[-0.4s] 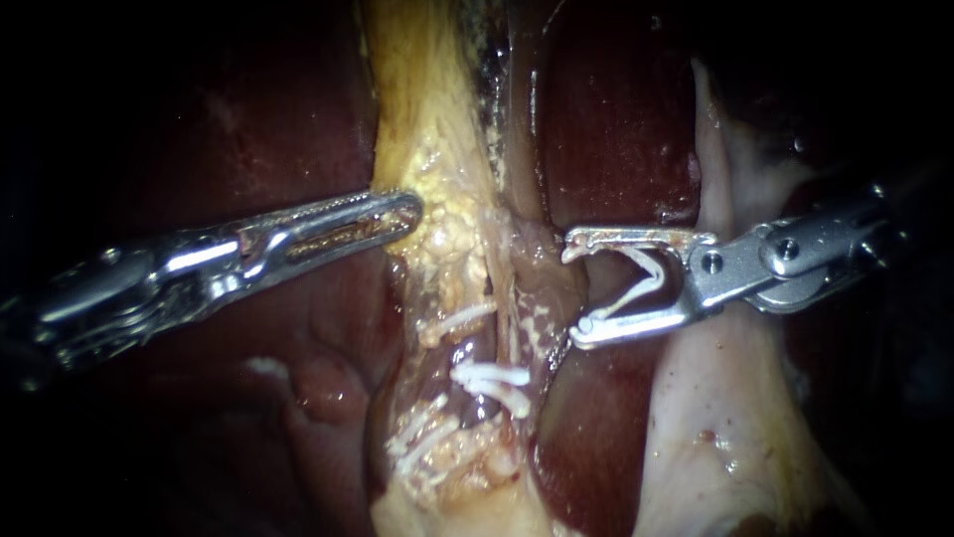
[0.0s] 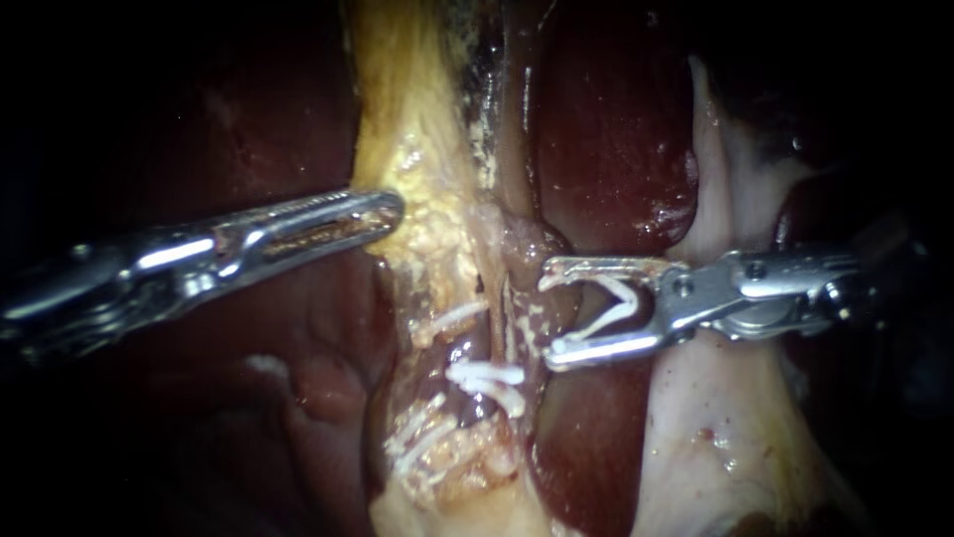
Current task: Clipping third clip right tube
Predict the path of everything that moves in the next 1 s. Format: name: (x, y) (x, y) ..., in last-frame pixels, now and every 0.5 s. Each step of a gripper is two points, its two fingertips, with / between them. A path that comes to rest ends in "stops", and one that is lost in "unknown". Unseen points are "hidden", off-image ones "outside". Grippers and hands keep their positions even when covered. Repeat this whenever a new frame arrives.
white surgical clip: (596, 309) (502, 324) (481, 343)
yellowish gallbladder tissue: (435, 146) (402, 142) (402, 142)
left gripper: (401, 203)/(400, 215) (331, 192)/(331, 206) (331, 191)/(331, 204)
right gripper: (544, 268)/(549, 359) (474, 292)/(446, 362) (438, 318)/(431, 377)

